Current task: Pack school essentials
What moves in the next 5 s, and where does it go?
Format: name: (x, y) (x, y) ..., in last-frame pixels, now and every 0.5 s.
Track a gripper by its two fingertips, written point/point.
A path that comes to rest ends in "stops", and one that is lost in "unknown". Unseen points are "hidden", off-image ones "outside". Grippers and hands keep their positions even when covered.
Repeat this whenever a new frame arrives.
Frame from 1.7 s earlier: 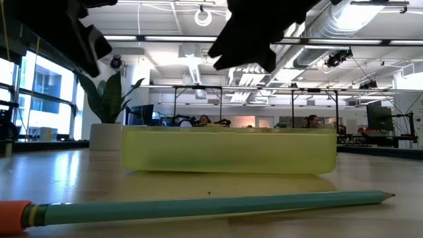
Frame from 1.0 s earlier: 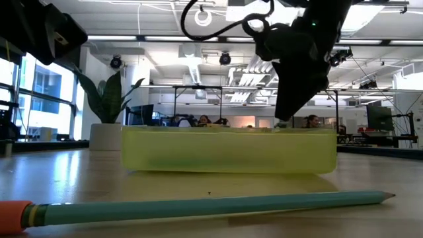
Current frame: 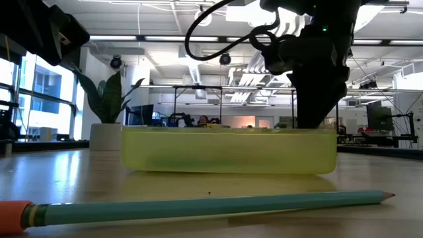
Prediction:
orange pencil with eraser cap: hidden hidden hidden (262, 138) (259, 129) (248, 111) (225, 97) (212, 114) (209, 134) (208, 154) (208, 157)
robot's left gripper: (56, 44)/(41, 34) (56, 44)/(41, 34) (56, 44)/(41, 34) (57, 44)/(42, 34) (57, 44)/(42, 34) (57, 44)/(42, 34) (57, 44)/(42, 34) (57, 44)/(42, 34) (57, 44)/(42, 34) (57, 44)/(42, 34) (99, 63)/(94, 60)
robot's right gripper: (303, 133)/(307, 135) (306, 134)/(308, 135) (309, 134)/(310, 134) (317, 122)/(317, 122) (308, 107)/(308, 107) (302, 85)/(302, 85) (284, 63)/(284, 63) (273, 83)/(273, 83) (273, 94)/(273, 94) (272, 93)/(275, 98) (277, 87)/(278, 94)

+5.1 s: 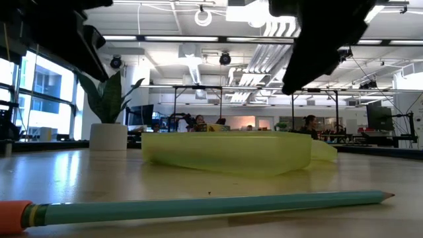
translucent yellow pencil case: (234, 153) (234, 153) (233, 153) (230, 152) (227, 152) (227, 147) (227, 150) stops
robot's left gripper: (108, 68)/(104, 66) (122, 111)/(118, 112) (142, 134)/(140, 136) (145, 145)/(143, 147) (140, 142)/(135, 145) (138, 136)/(131, 138) (126, 140)/(118, 141) (94, 136)/(82, 135) (102, 34)/(81, 19) outside outside
robot's right gripper: (288, 86)/(287, 94) (348, 126)/(345, 127) (331, 151)/(334, 148) (316, 149)/(321, 146) (311, 150)/(316, 145) (306, 149)/(309, 144) (305, 149)/(308, 143) (316, 125)/(318, 121) (321, 113)/(324, 111) stops

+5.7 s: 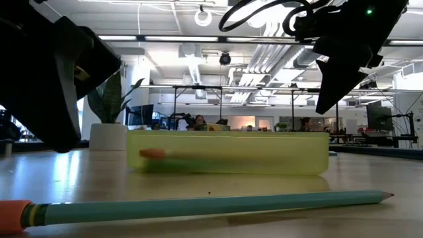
teal pencil with eraser cap: (193, 207) (193, 207) (193, 207) (215, 200) (239, 200) (253, 171) (245, 95) (228, 110) (225, 143) (225, 161) (225, 161)
robot's left gripper: (77, 107)/outside (82, 137)/outside (85, 189)/(13, 205) (88, 194)/(61, 207) (79, 198)/(75, 199) (84, 147)/(79, 147) (151, 67)/(150, 66) (161, 93)/(161, 93) (166, 103)/(166, 102) (170, 101)/(169, 94) (116, 58)/(106, 45)
robot's right gripper: (319, 113)/(323, 110) (319, 113)/(323, 110) (319, 113)/(323, 110) (319, 113)/(323, 110) (319, 113)/(323, 110) (321, 111)/(325, 108) (318, 80)/(322, 81) (319, 73)/(324, 74) stops

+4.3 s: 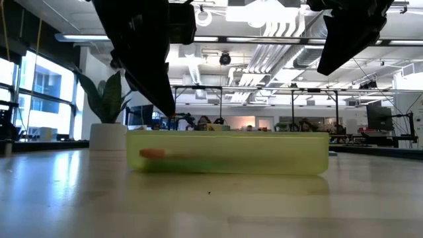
pink eraser: hidden hidden hidden hidden hidden hidden hidden hidden (141, 92) (178, 105) hidden
robot's left gripper: (172, 101)/(172, 96) (153, 79)/(148, 67) (53, 52)/(30, 39) outside outside outside outside (10, 131)/outside (162, 72)/(159, 70) (182, 93)/(179, 89) (178, 70)/(173, 62)

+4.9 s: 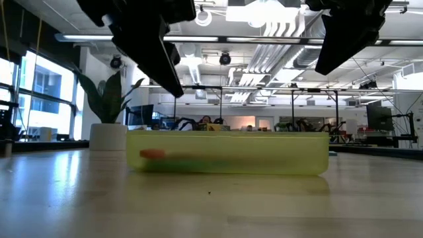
robot's left gripper: (180, 82)/(176, 75) (152, 19)/(146, 7) (97, 4)/outside (88, 15)/(84, 10) (93, 25)/(93, 25) (102, 49)/(102, 49) stops
robot's right gripper: (318, 73)/(323, 74) (315, 71)/(320, 73) (314, 70)/(319, 73) (313, 70)/(318, 72) (306, 78)/(312, 79) (303, 94)/(309, 92) (304, 94)/(310, 92) (302, 101)/(307, 101) (306, 105)/(309, 106) (310, 122)/(312, 122) (310, 122)/(311, 122)

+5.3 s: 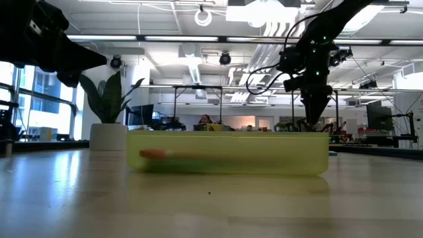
small light blue box: (324, 153) (324, 153) (323, 151) (323, 148) (311, 137) (292, 121) (273, 106) (272, 109) (273, 119) (263, 133) (251, 151)
robot's right gripper: (312, 125)/(309, 124) (317, 143)/(313, 142) (318, 156)/(315, 153) (319, 158)/(317, 155) (316, 155)/(318, 152) (292, 132)/(295, 131) (266, 111)/(267, 115) (266, 110)/(265, 121) (269, 118)/(264, 126) (258, 118)/(256, 129) (239, 105)/(240, 111)

